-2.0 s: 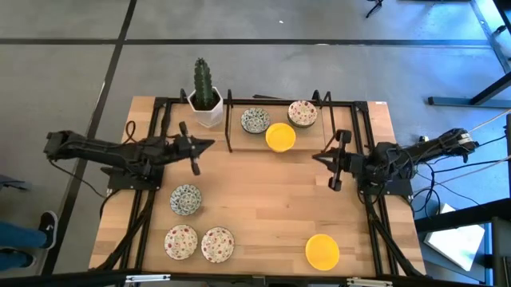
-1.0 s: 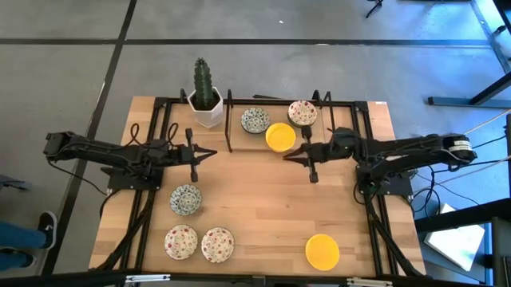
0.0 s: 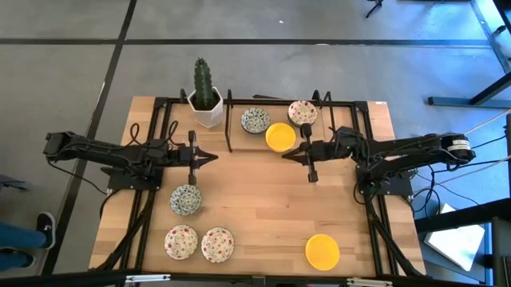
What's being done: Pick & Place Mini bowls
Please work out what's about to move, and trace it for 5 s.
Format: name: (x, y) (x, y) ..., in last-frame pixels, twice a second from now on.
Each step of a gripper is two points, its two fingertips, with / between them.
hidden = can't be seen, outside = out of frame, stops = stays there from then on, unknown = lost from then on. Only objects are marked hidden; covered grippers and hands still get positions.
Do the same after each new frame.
robot's left gripper: (218, 157)/(218, 157) (214, 172)/(214, 172) (214, 171)/(214, 171) (215, 165)/(215, 166) (214, 159)/(214, 159) (217, 163)/(217, 163) (217, 158)/(217, 158) (221, 161)/(221, 161) (222, 160)/(222, 161) (222, 160)/(222, 161) (224, 164)/(224, 164)
robot's right gripper: (282, 156)/(282, 156) (284, 159)/(284, 159) (287, 168)/(287, 167) (281, 170)/(280, 169) (278, 167)/(277, 165) (275, 170)/(275, 169) (275, 171)/(274, 170) (273, 168)/(273, 168) (290, 177)/(290, 176) (310, 182)/(310, 182) (313, 177)/(313, 176)

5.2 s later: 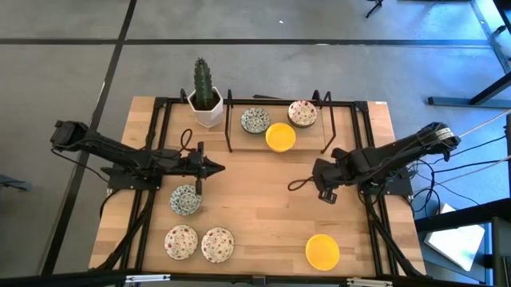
robot's right gripper: (322, 181)/(322, 180) (328, 187)/(330, 179) (325, 187)/(327, 178) (323, 188)/(326, 179) (325, 191)/(327, 182) (309, 188)/(310, 178) (301, 186)/(302, 176) (298, 186)/(299, 176) (297, 187)/(298, 177) (299, 194)/(298, 184) (296, 198)/(296, 188)

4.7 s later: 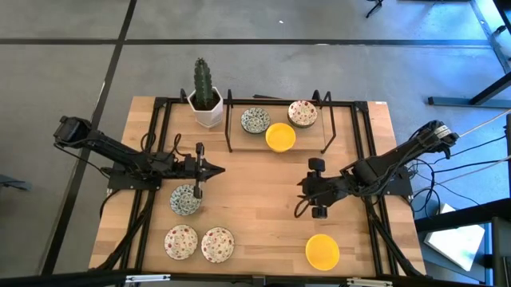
yellow mini bowl: (322, 252) (322, 252) (322, 252) (322, 252) (322, 252) (322, 252) (322, 252) (324, 249) (326, 247) (316, 245) (293, 223)
robot's right gripper: (297, 197)/(297, 187) (297, 194)/(297, 183) (311, 185)/(313, 174) (325, 201)/(326, 192) (326, 223)/(325, 213) (326, 235)/(325, 226) (324, 240)/(323, 231) (324, 242)/(323, 233) (322, 236)/(322, 235) (313, 233)/(313, 233) (284, 220)/(284, 220)

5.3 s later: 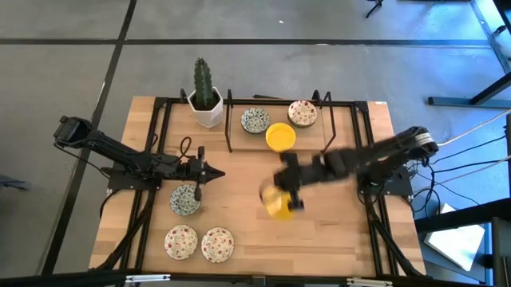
yellow mini bowl: (277, 203) (274, 128) (277, 115) (276, 116) (278, 119) (280, 121) (283, 122) (287, 124) (282, 132) stops
robot's left gripper: (225, 174)/(225, 174) (225, 168)/(225, 168) (224, 163)/(224, 163) (224, 170)/(224, 171) (223, 164)/(223, 164) stops
robot's right gripper: (274, 188)/(274, 188) (278, 110)/(278, 110) (277, 106)/(277, 106) (275, 105)/(275, 105) (277, 108)/(277, 108) (281, 111)/(281, 110) (284, 113)/(284, 113) (287, 115)/(287, 114) (282, 120)/(282, 120) (282, 124)/(282, 124) (282, 127)/(283, 126)

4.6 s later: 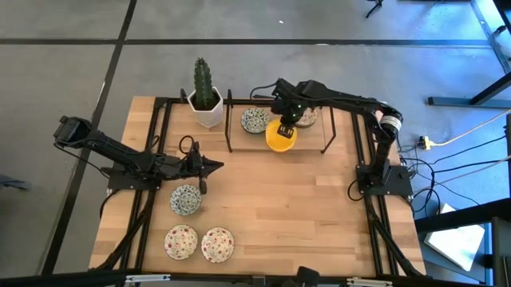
robot's left gripper: (224, 164)/(224, 164) (224, 164)/(224, 164) (224, 164)/(224, 164) (224, 164)/(224, 164) (224, 165)/(225, 165) (224, 170)/(224, 171) (223, 173)/(223, 174) (224, 171)/(224, 171) (224, 176)/(224, 176) (224, 177)/(224, 177) (226, 163)/(226, 163)
robot's right gripper: (282, 124)/(282, 124) (282, 127)/(283, 125) (282, 129)/(283, 124) (280, 126)/(281, 121) (277, 120)/(278, 114) (263, 141)/(262, 139) (307, 172)/(307, 172) (308, 176)/(308, 176) (311, 168)/(311, 168) stops

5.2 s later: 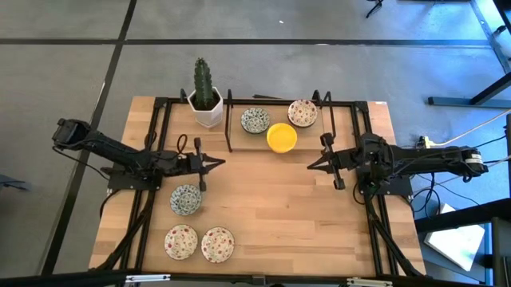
red floral mini bowl: (217, 245) (217, 245) (217, 245) (217, 245) (217, 245) (217, 245) (217, 245) (220, 243) (224, 240) (224, 243) (232, 234)
robot's left gripper: (226, 161)/(226, 161) (224, 148)/(224, 148) (220, 137)/(220, 137) (222, 144)/(222, 144) (223, 153)/(223, 153) (223, 156)/(223, 156) stops
robot's right gripper: (308, 167)/(308, 167) (287, 179)/(287, 179) (253, 208)/(252, 207) (235, 227)/(234, 225) (229, 232)/(226, 223) (224, 237)/(221, 224) (223, 232)/(220, 221) (225, 236)/(222, 224) (223, 231)/(221, 224) (220, 223)/(220, 222) (226, 217)/(226, 216)

